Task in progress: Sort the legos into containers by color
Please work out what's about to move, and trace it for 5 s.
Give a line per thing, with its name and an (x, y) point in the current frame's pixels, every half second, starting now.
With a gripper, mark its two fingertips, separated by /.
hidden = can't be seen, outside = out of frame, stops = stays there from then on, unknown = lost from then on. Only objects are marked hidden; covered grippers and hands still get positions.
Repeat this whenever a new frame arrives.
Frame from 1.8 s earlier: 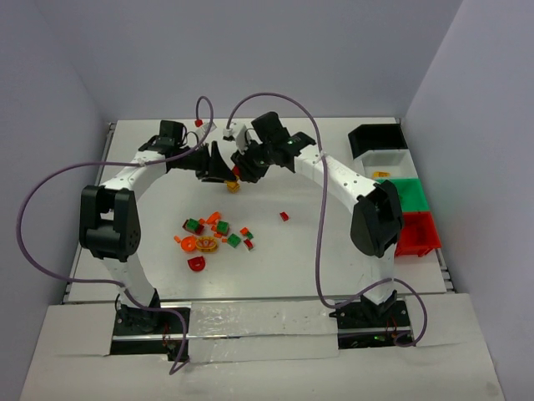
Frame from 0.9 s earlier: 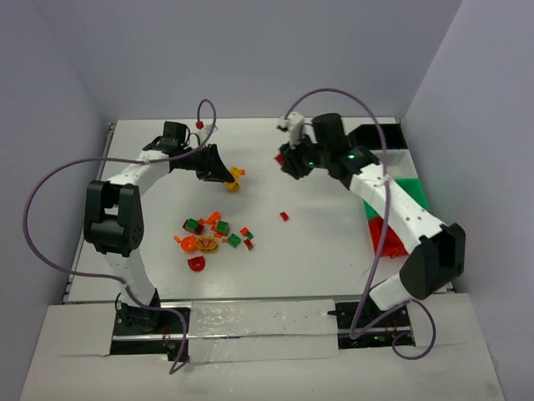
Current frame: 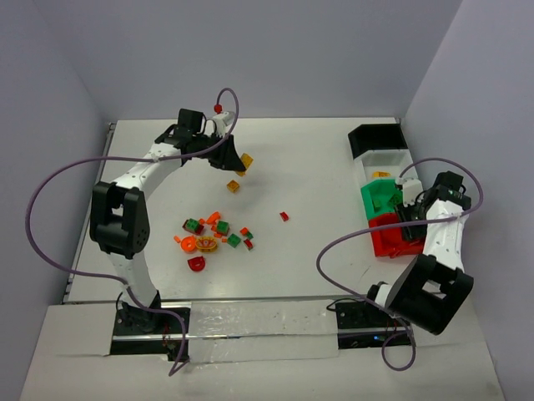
yellow curved lego brick: (244, 164) (246, 169) (258, 164) (268, 162) (282, 161) (301, 158) (360, 149) (392, 158) (395, 169) (399, 172) hidden
robot's left gripper: (242, 167)/(245, 168) (244, 173)/(247, 174) (253, 164)/(256, 168) (267, 163)/(271, 169) (270, 164)/(274, 170) (261, 154)/(277, 176) (243, 156)/(261, 174) (224, 157)/(245, 168) (214, 172)/(235, 182) (220, 177)/(237, 187) (231, 184)/(240, 190)
robot's right gripper: (404, 239)/(413, 236) (398, 214)/(425, 204) (301, 178)/(319, 174) (271, 163)/(286, 166) (269, 161)/(276, 164) (275, 161)/(279, 162) (372, 144)/(380, 145) (389, 154)/(398, 155) (383, 160)/(405, 161) (360, 146)/(383, 146) (335, 141)/(356, 142)

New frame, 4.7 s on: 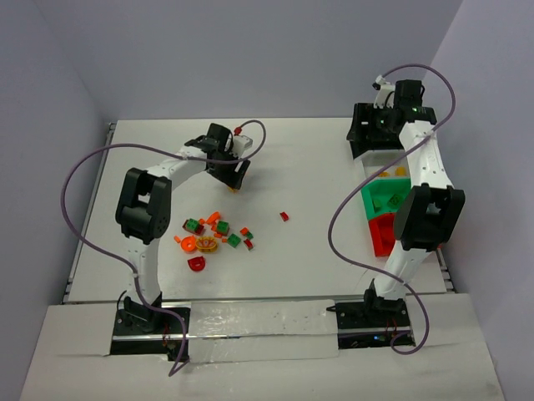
yellow square lego brick: (233, 186) (234, 187) (246, 180) (259, 173) (268, 170) (274, 171) (331, 154) (384, 150) (389, 165) hidden (390, 167)
robot's left gripper: (225, 178)/(240, 188) (231, 184)/(239, 189) (238, 188)/(244, 192) (256, 164)/(261, 171) (262, 168)/(266, 175) (265, 167)/(269, 174) (250, 157)/(267, 176) (233, 156)/(253, 170) (226, 156)/(246, 168) (220, 157)/(241, 168) (199, 150)/(222, 156)
robot's right gripper: (349, 138)/(371, 138) (322, 149)/(342, 152) (289, 162)/(305, 167) (270, 167)/(280, 171) (264, 170)/(271, 173) (262, 171)/(264, 172) (316, 153)/(321, 154) (387, 145)/(393, 145) (378, 167)/(394, 166) (322, 171)/(335, 165) (281, 218)/(293, 208)

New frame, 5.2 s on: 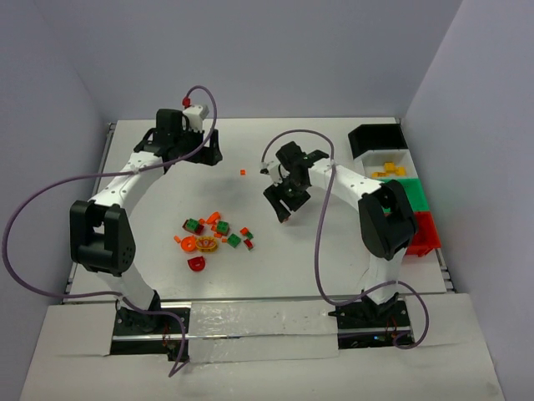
small red lego piece: (285, 216) (293, 215) (302, 214) (357, 212) (387, 229) (398, 242) hidden (398, 242) stops
robot's left gripper: (199, 152)/(222, 157) (195, 154)/(218, 159) (192, 158)/(215, 163) (199, 156)/(221, 162) (206, 154)/(227, 161) (190, 157)/(212, 162) (160, 161)/(182, 161) stops
robot's right gripper: (281, 221)/(293, 211) (280, 221)/(290, 213) (291, 220)/(293, 218) (358, 213)/(361, 211) (401, 236)/(404, 235) (389, 202)/(405, 195) (260, 172)/(271, 165) (237, 177)/(251, 173) (241, 175)/(252, 172) (241, 174)/(249, 172) (241, 173)/(247, 172)

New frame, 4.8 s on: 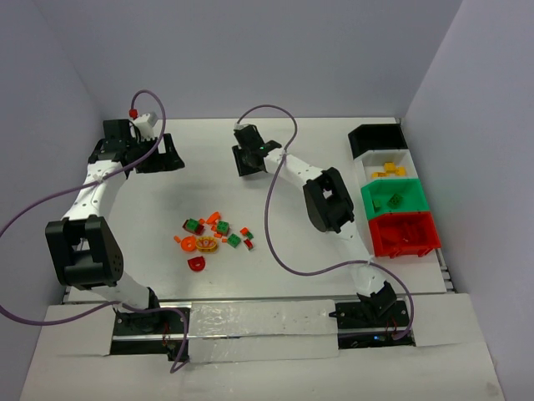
robot's left gripper: (161, 166)/(184, 164) (160, 163)/(183, 161) (160, 161)/(183, 160) (185, 156)/(207, 158) (191, 153)/(212, 155) (189, 157)/(211, 161) (193, 170)/(212, 177) (191, 200)/(201, 218) (195, 214)/(196, 237) (195, 217)/(193, 236) (195, 216)/(193, 229)
robot's right gripper: (240, 174)/(248, 172) (243, 173)/(246, 172) (251, 171)/(254, 170) (337, 119)/(340, 119) (375, 132)/(378, 132) (370, 139)/(382, 139) (353, 142)/(368, 142) (302, 171)/(318, 165) (301, 171)/(320, 163) stops

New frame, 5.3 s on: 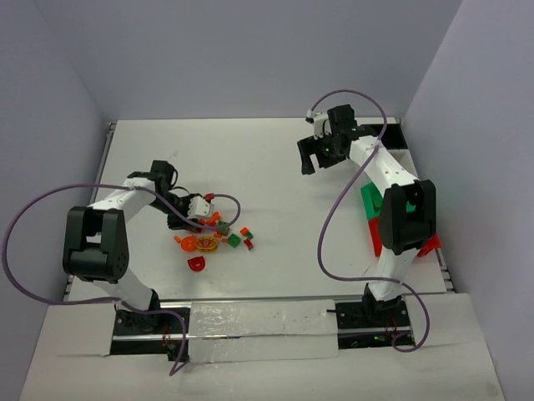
green square lego brick: hidden (194, 221) (213, 186) (229, 164) (238, 162) (240, 163) (243, 162) (254, 163) (260, 170) (259, 173) (256, 174)
long red curved lego brick: (194, 228) (196, 225) (216, 190) (232, 169) (241, 167) (245, 171) (275, 185) (369, 203) (414, 225) (413, 230) hidden
robot's left gripper: (195, 216)/(192, 230) (196, 217)/(194, 226) (205, 167)/(206, 176) (229, 173)/(230, 176) (237, 160)/(238, 165) (239, 162)/(239, 166) (238, 155)/(239, 160) (256, 162)/(259, 169) (257, 167)/(261, 174) (259, 169)/(261, 176) (255, 168)/(257, 178)
robot's right gripper: (303, 172)/(323, 164) (303, 172)/(323, 164) (291, 167)/(307, 160) (257, 158)/(265, 147) (242, 172)/(246, 161) (243, 170)/(244, 166) (266, 190)/(268, 185) (376, 206)/(383, 203) (412, 227)/(420, 225) (386, 191)/(403, 181) (277, 172)/(288, 168)

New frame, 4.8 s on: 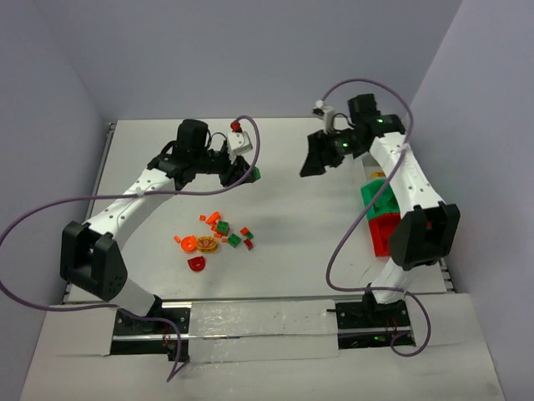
green square lego brick: (255, 175) (260, 172) hidden hidden (353, 173) (395, 190) (390, 196) stops
robot's left gripper: (253, 170)/(256, 179) (259, 167)/(261, 178) (263, 167)/(266, 178) (252, 152)/(267, 178) (236, 156)/(256, 175) (231, 171)/(249, 189) (238, 197)/(243, 217) (226, 215)/(227, 233) (222, 220)/(221, 236) (223, 221)/(222, 234) (224, 223)/(223, 232)
robot's right gripper: (301, 174)/(313, 166) (264, 165)/(273, 166) (257, 173)/(261, 173) (266, 173)/(269, 173) (360, 178)/(366, 177) (393, 194)/(400, 193) (386, 194)/(408, 192) (358, 173)/(379, 168) (351, 172)/(371, 167) (351, 173)/(371, 167) (345, 171)/(364, 166)

